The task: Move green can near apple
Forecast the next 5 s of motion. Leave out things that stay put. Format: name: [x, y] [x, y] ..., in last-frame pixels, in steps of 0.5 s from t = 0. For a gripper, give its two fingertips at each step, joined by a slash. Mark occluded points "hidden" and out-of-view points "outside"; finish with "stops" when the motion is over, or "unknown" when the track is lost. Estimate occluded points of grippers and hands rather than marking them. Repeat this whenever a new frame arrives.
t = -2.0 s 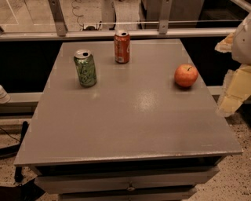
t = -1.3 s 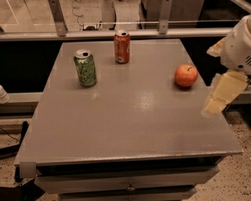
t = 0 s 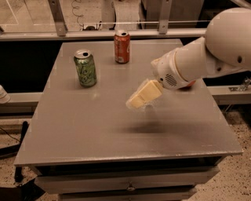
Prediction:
green soda can: [85, 68] [85, 68] [85, 68] [85, 68] [85, 68] [85, 69] [83, 69] [97, 68] [119, 71] [145, 74] [170, 81]
robot gripper: [129, 105]/[152, 62] [125, 105]/[150, 63] [117, 105]/[145, 65] [100, 99]/[128, 63] [83, 94]/[112, 61] [72, 88]/[97, 61] [72, 81]/[86, 65] [87, 79]/[100, 64] [109, 80]/[123, 66] [134, 84]/[151, 70] [158, 90]/[177, 77]

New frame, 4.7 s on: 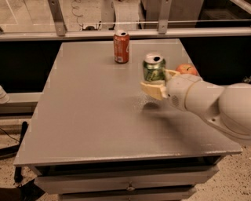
green soda can: [154, 76] [179, 83] [204, 91] [203, 89] [202, 86] [202, 85] [202, 83] [198, 84] [195, 82] [195, 83] [196, 84]
robot gripper: [143, 85]/[160, 71] [165, 92]/[186, 80] [187, 99]/[212, 89] [186, 95]/[210, 87] [186, 92]/[209, 86] [186, 91]/[209, 83] [187, 89]/[210, 81] [184, 90]/[205, 82] [181, 88]/[202, 81] [178, 91]/[207, 80] [171, 99]/[217, 78]

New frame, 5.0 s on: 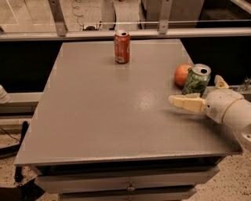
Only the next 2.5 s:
robot gripper: [171, 99]/[217, 78] [171, 100]/[218, 74] [183, 100]/[234, 68] [194, 100]/[248, 62] [190, 101]/[242, 58] [201, 83]/[249, 41]

